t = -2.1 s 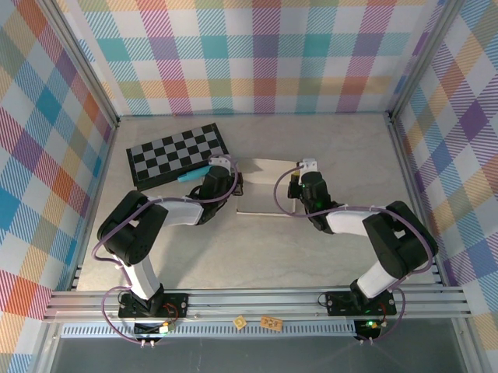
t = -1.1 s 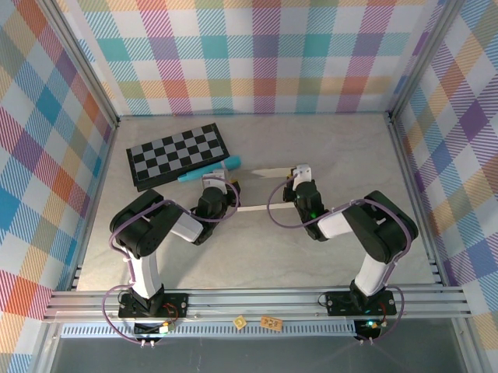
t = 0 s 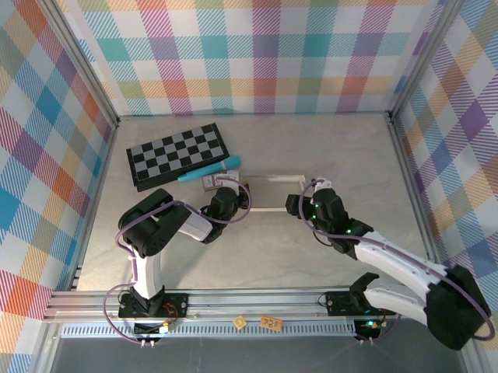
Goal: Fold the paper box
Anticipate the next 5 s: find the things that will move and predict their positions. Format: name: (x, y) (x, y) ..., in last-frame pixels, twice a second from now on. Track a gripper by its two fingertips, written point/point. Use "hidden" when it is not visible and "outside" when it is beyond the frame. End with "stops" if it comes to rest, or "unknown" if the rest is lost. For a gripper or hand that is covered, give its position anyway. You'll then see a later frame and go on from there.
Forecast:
white cardboard box: (274, 194) (277, 192) (282, 184) (281, 183) (281, 181) (280, 180) (281, 180) (282, 180) (284, 180) (286, 180) (289, 171)
robot's left gripper: (246, 184)/(246, 184) (248, 184)/(248, 184) (250, 191)/(250, 191) (250, 191)/(250, 191) (224, 145)/(238, 143) (234, 131)/(242, 127) (239, 152)/(248, 153) (248, 155)/(256, 158) (257, 155)/(262, 157) (262, 158)/(263, 159) (264, 160)/(264, 160)
robot's right gripper: (289, 197)/(304, 199) (313, 138)/(327, 147) (302, 156)/(316, 165) (304, 163)/(316, 170) (301, 157)/(313, 165) (311, 158)/(323, 168) (317, 182)/(329, 185) (312, 174)/(321, 174) (311, 171)/(318, 171) (315, 179)/(322, 178) (319, 179)/(325, 179)

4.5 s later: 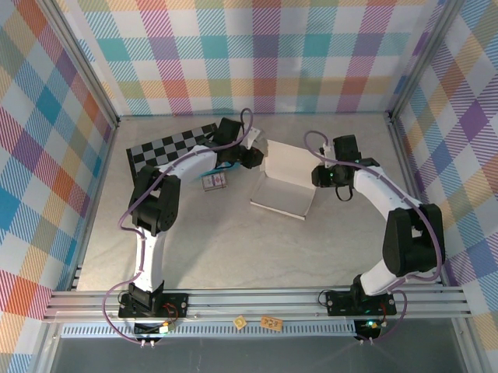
white cardboard box: (286, 180) (289, 171) (292, 163) (289, 165) (273, 183) stops
robot's left gripper: (262, 158)/(263, 159) (264, 160)/(264, 160) (261, 158)/(261, 158) (258, 153)/(258, 153) (241, 169)/(241, 170) (240, 172)/(240, 172) (240, 172)/(240, 172) (240, 170)/(240, 170) (241, 169)/(241, 169) (242, 168)/(242, 168) (244, 165)/(244, 165)
robot's right gripper: (315, 179)/(322, 178) (319, 179)/(325, 179) (321, 178)/(324, 178) (325, 146)/(333, 145) (310, 149)/(316, 147) (309, 162)/(316, 158) (303, 171)/(308, 169) (299, 172)/(300, 171) (300, 176)/(304, 175) stops

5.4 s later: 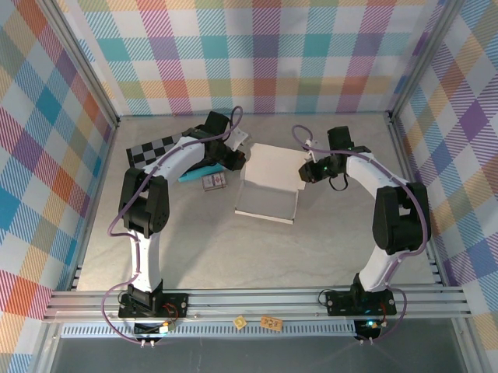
white cardboard box: (271, 183) (271, 182) (273, 172) (274, 159) (275, 162) (275, 168) (279, 172) (282, 173) stops
robot's left gripper: (244, 165)/(244, 165) (244, 163)/(244, 163) (248, 154)/(248, 154) (250, 143)/(250, 143) (248, 153)/(249, 153) (249, 163)/(249, 163) (252, 168)/(252, 168) (254, 169)/(254, 169) stops
robot's right gripper: (300, 175)/(303, 174) (302, 175)/(303, 175) (302, 161)/(303, 161) (301, 153)/(302, 153) (300, 159)/(300, 159) (301, 164)/(302, 164) (303, 168)/(306, 168) (298, 171)/(310, 172) (302, 170)/(316, 175) (297, 163)/(306, 191) (288, 176)/(290, 200)

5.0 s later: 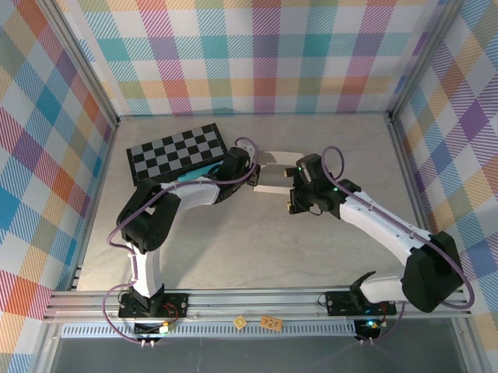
white cardboard box: (284, 173) (284, 173) (284, 170) (283, 166) (283, 165) (279, 175) (278, 167) (280, 165) (280, 165) (280, 164) (281, 159)
robot's left gripper: (256, 168)/(256, 168) (257, 168)/(257, 168) (256, 168)/(256, 168) (253, 173)/(256, 174) (254, 179)/(257, 181) (260, 187)/(260, 187) (257, 197)/(257, 197) (257, 160)/(268, 166) (240, 147)/(249, 151) (242, 147)/(250, 152) (251, 145)/(252, 146)
robot's right gripper: (288, 176)/(290, 201) (285, 178)/(287, 196) (285, 172)/(286, 185) (285, 170)/(286, 183) (286, 173)/(287, 185) (288, 181)/(290, 197) (290, 161)/(295, 180) (317, 123)/(325, 138) (314, 155)/(326, 156) (310, 155)/(318, 154) (310, 152)/(314, 151)

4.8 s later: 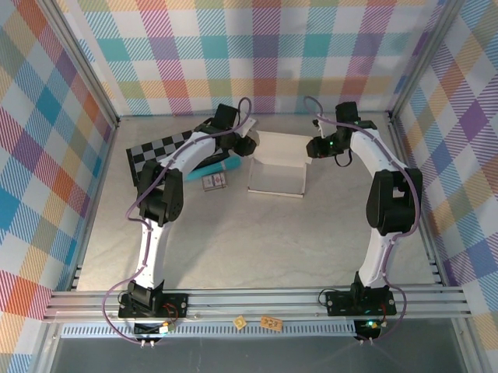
white cardboard box: (279, 164) (284, 152) (281, 166) (275, 189) (275, 186) (275, 184) (274, 183) (274, 182) (274, 181) (274, 179) (276, 170)
robot's left gripper: (247, 144)/(253, 147) (254, 146)/(254, 146) (254, 151)/(254, 151) (245, 173)/(245, 173) (245, 170)/(245, 170) (245, 169)/(245, 169) (245, 169)/(245, 169) (245, 167)/(245, 168) (242, 166)/(243, 167) (245, 159)/(247, 161) (251, 159)/(251, 159)
robot's right gripper: (309, 152)/(315, 151) (309, 150)/(310, 150) (316, 146)/(322, 145) (308, 161)/(316, 157) (307, 171)/(315, 168) (304, 168)/(309, 166) (303, 169)/(305, 168) (305, 169)/(305, 169) stops

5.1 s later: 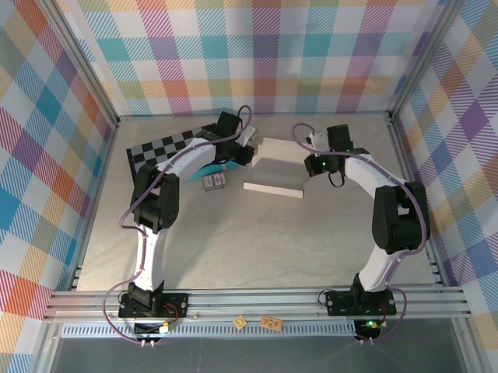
white cardboard box: (277, 168) (277, 159) (278, 164) (280, 170) (284, 177) (286, 181) (288, 179) (289, 178) (289, 179) (289, 179) (287, 183)
robot's left gripper: (251, 157)/(251, 157) (251, 146)/(251, 146) (251, 156)/(251, 156) (252, 168)/(252, 168) (254, 171)/(254, 171) (258, 171)/(258, 171) (260, 170)/(260, 170) (261, 170)/(261, 170) (261, 170)/(261, 170) (261, 170)/(261, 170) (253, 182)/(259, 184)
robot's right gripper: (306, 164)/(306, 164) (302, 145)/(303, 145) (302, 158)/(302, 158) (304, 163)/(305, 163) (303, 171)/(308, 171) (299, 179)/(312, 181) (298, 177)/(312, 182) (294, 160)/(303, 173) (296, 161)/(297, 174) (293, 161)/(293, 168) (293, 175)/(293, 176)

